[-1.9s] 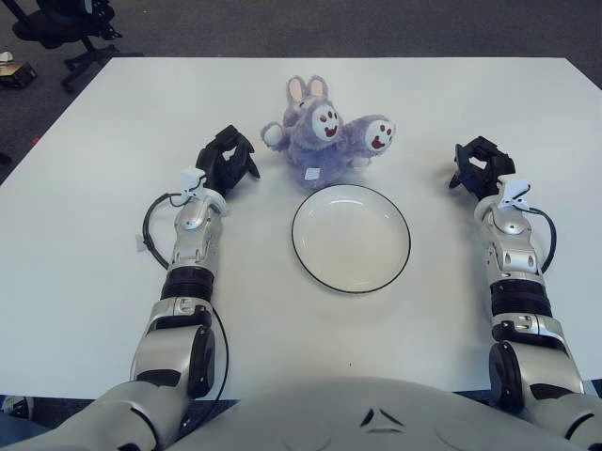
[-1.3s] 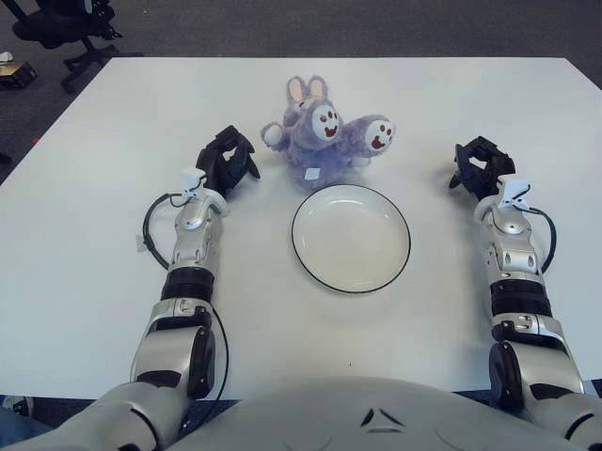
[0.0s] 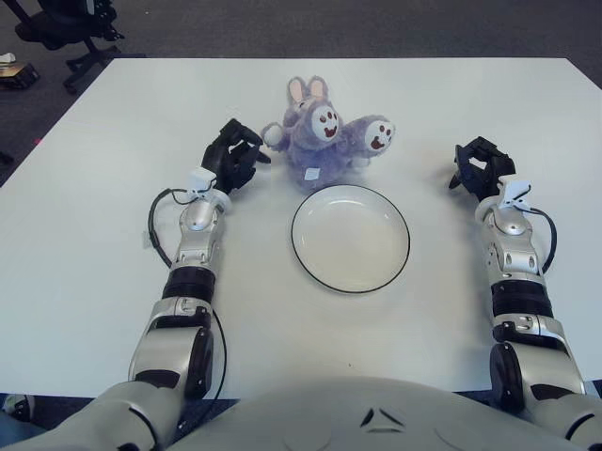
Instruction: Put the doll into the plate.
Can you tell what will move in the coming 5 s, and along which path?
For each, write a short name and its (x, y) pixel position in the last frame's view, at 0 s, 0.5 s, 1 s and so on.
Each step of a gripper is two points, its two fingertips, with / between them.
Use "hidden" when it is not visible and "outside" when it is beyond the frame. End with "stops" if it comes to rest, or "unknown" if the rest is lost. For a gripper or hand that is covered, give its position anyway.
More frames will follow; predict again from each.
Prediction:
left gripper: (269, 161)/(262, 144) (260, 148)/(262, 122) (257, 165)/(251, 100) (251, 159)/(244, 86) (245, 152)/(239, 71) (244, 146)/(250, 63) (246, 139)/(260, 57) (254, 140)/(267, 57) (262, 141)/(274, 56) (269, 141)/(280, 56) (273, 140)/(287, 58)
right gripper: (451, 187)/(456, 161) (445, 188)/(454, 162) (430, 193)/(444, 164) (428, 191)/(443, 162) (426, 190)/(443, 160) (425, 190)/(442, 160) (423, 190)/(439, 160) (432, 164)/(445, 143) (441, 138)/(451, 126) (444, 132)/(456, 119) (443, 136)/(458, 118)

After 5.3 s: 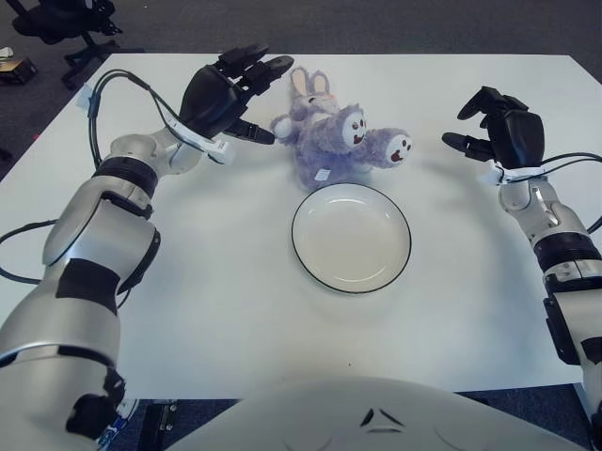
purple plush rabbit doll: (334, 138) (334, 138) (334, 138) (334, 138) (333, 137) (332, 135) (332, 134) (333, 134) (340, 134) (346, 134) (349, 134)
left gripper: (274, 140)/(293, 60) (275, 140)/(302, 66) (276, 141)/(312, 72) (277, 148)/(320, 89) (279, 158)/(324, 107) (280, 154)/(327, 107) (281, 147)/(331, 106) (286, 145)/(334, 107) (294, 146)/(345, 107) (302, 148)/(350, 112) (304, 148)/(349, 113)
right gripper: (444, 137)/(459, 117) (439, 132)/(450, 114) (435, 128)/(441, 110) (433, 122)/(435, 107) (433, 117)/(433, 106) (431, 118)/(429, 109) (426, 123)/(424, 114) (420, 133)/(415, 123) (412, 147)/(407, 133) (399, 175)/(392, 139) (394, 183)/(387, 129)

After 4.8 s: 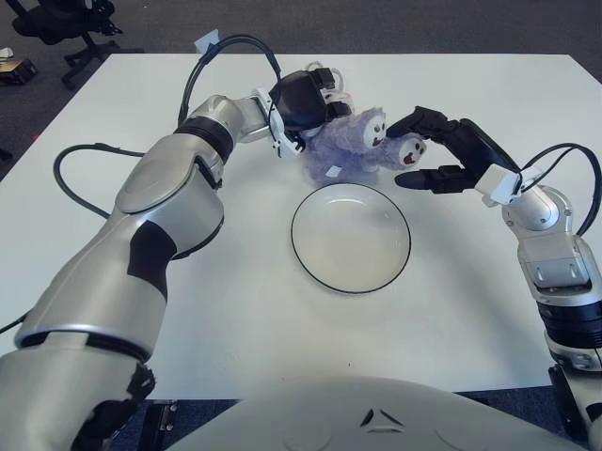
purple plush rabbit doll: (349, 134) (350, 133) (351, 133) (350, 133) (351, 133) (353, 133) (356, 132) (359, 130) stops
left gripper: (304, 148)/(351, 113) (305, 148)/(347, 113) (306, 149)/(348, 113) (306, 149)/(349, 113) (306, 151)/(350, 114) (306, 153)/(350, 114) (305, 152)/(345, 111) (304, 149)/(334, 109) (307, 153)/(332, 116) stops
right gripper: (396, 180)/(388, 133) (391, 186)/(387, 123) (385, 189)/(386, 124) (380, 186)/(387, 124) (381, 174)/(392, 129) (387, 167)/(400, 130) (394, 156)/(409, 120) (399, 145)/(415, 108) (399, 139)/(414, 95) (399, 133)/(414, 83) (400, 138)/(411, 88)

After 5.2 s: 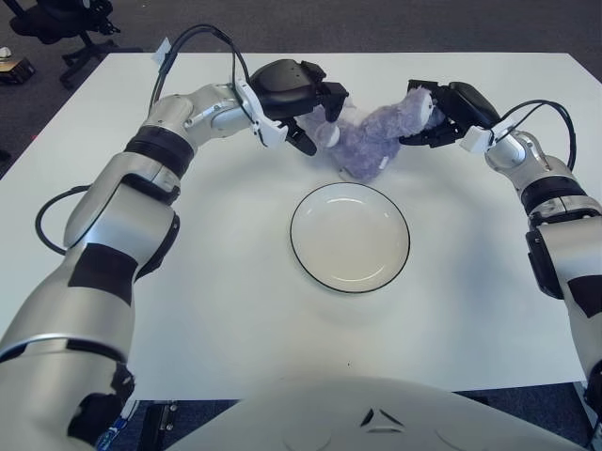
purple plush rabbit doll: (361, 129) (362, 130) (364, 130) (366, 133) (365, 134) (364, 136) (366, 142) (371, 149) (374, 152) stops
white plate with dark rim: (351, 239) (351, 239) (351, 239) (351, 239) (351, 239) (351, 239) (348, 242) (347, 246) (347, 247) (348, 253) (347, 258)
left gripper: (313, 153)/(332, 119) (324, 138)/(348, 92) (318, 140)/(348, 83) (303, 151)/(347, 93) (296, 152)/(349, 100) (292, 140)/(355, 96) (301, 137)/(369, 92) (313, 142)/(381, 90) (326, 151)/(385, 111) (328, 164)/(377, 129) (325, 168)/(374, 131)
right gripper: (400, 140)/(409, 90) (399, 144)/(405, 94) (402, 150)/(407, 98) (406, 156)/(410, 109) (410, 161)/(417, 139) (416, 170)/(419, 150) (422, 183)/(420, 164) (431, 197)/(426, 178) (435, 202)/(429, 183) (437, 202)/(433, 183) (432, 193)/(432, 174)

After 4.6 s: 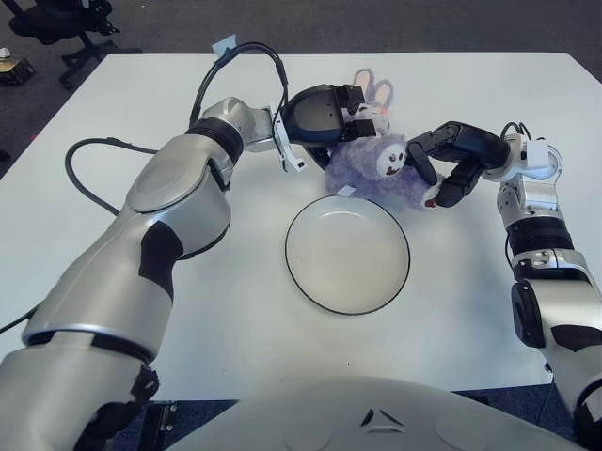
purple plush rabbit doll: (373, 155) (371, 154) (372, 150) (375, 145) (382, 142) stops
left gripper: (328, 167)/(374, 133) (325, 168)/(374, 131) (328, 159)/(360, 127) (331, 150)/(350, 121) (327, 140)/(341, 111) (326, 136)/(338, 110) (330, 138)/(341, 111) (330, 139)/(341, 112) (327, 137)/(339, 112) (320, 133)/(329, 107) (317, 133)/(325, 105)
right gripper: (437, 202)/(434, 183) (431, 191)/(432, 172) (431, 175)/(439, 158) (433, 159)/(446, 142) (452, 146)/(465, 129) (462, 139)/(475, 127) (464, 138)/(475, 124) (466, 134)/(475, 113) (470, 129)/(475, 92) (458, 151)/(464, 106) (458, 153)/(463, 107)

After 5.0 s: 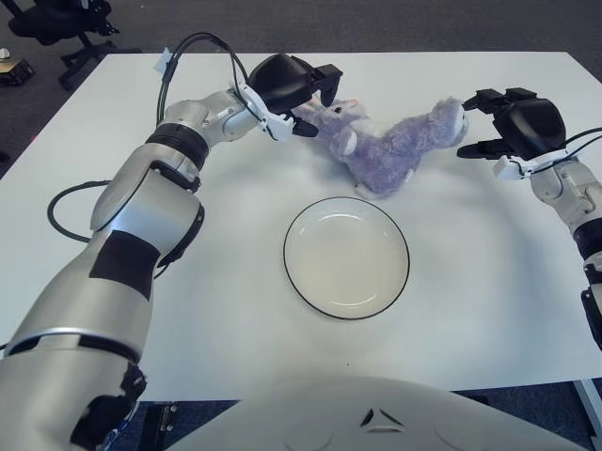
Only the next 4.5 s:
left gripper: (317, 133)/(325, 105) (311, 138)/(332, 95) (305, 143)/(339, 84) (307, 153)/(349, 91) (318, 163)/(366, 100) (325, 168)/(376, 107) (333, 171)/(383, 112) (340, 174)/(389, 117) (341, 174)/(385, 117) (342, 175)/(382, 120)
right gripper: (458, 153)/(463, 107) (461, 159)/(466, 115) (464, 166)/(470, 122) (466, 169)/(471, 126) (465, 176)/(468, 134) (463, 178)/(467, 135) (459, 190)/(456, 146) (456, 202)/(445, 158) (448, 221)/(429, 177) (450, 237)/(431, 196)

